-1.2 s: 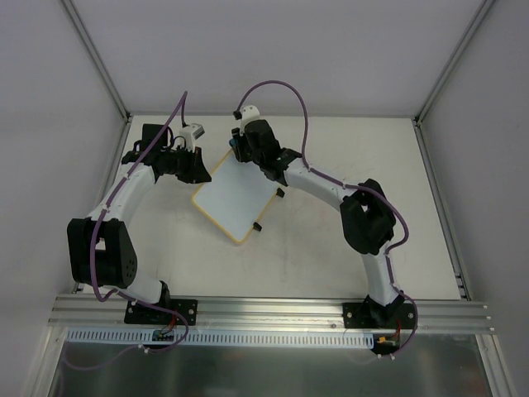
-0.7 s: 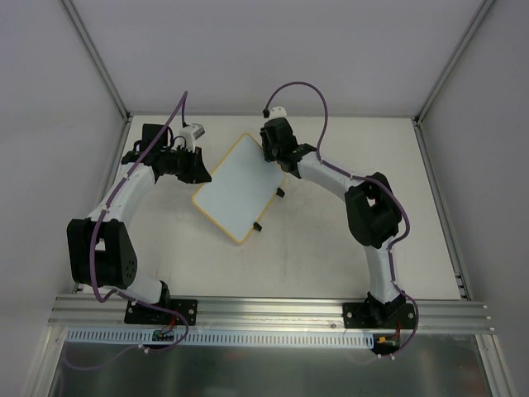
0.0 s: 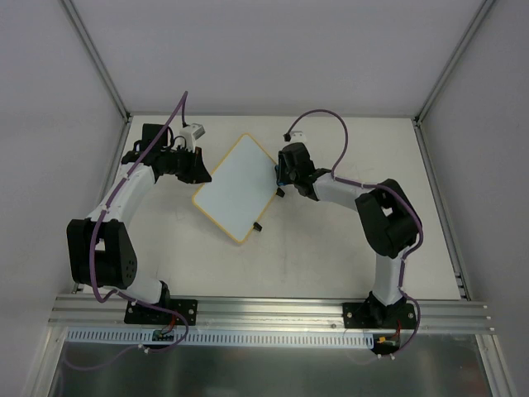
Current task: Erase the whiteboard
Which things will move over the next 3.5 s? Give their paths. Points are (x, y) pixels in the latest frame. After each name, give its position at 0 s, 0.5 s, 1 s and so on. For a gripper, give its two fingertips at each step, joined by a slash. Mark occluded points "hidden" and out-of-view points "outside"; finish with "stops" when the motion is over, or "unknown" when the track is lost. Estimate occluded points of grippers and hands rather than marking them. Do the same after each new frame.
blue eraser: (280, 175) (311, 185) (345, 196) (349, 207) stops
robot's left gripper: (210, 178)/(211, 178) (210, 178)/(211, 178) (207, 174)/(212, 176) (197, 162)/(218, 169) (157, 147)/(188, 147) (110, 133)/(151, 130) (65, 129)/(114, 121) (57, 137)/(107, 128)
robot's right gripper: (279, 173)/(284, 173) (284, 164)/(289, 163) (342, 191)/(349, 191) (348, 203)/(354, 204) (342, 203)/(366, 207) (396, 135)/(436, 141) (438, 135)/(490, 141) (437, 138)/(490, 141)

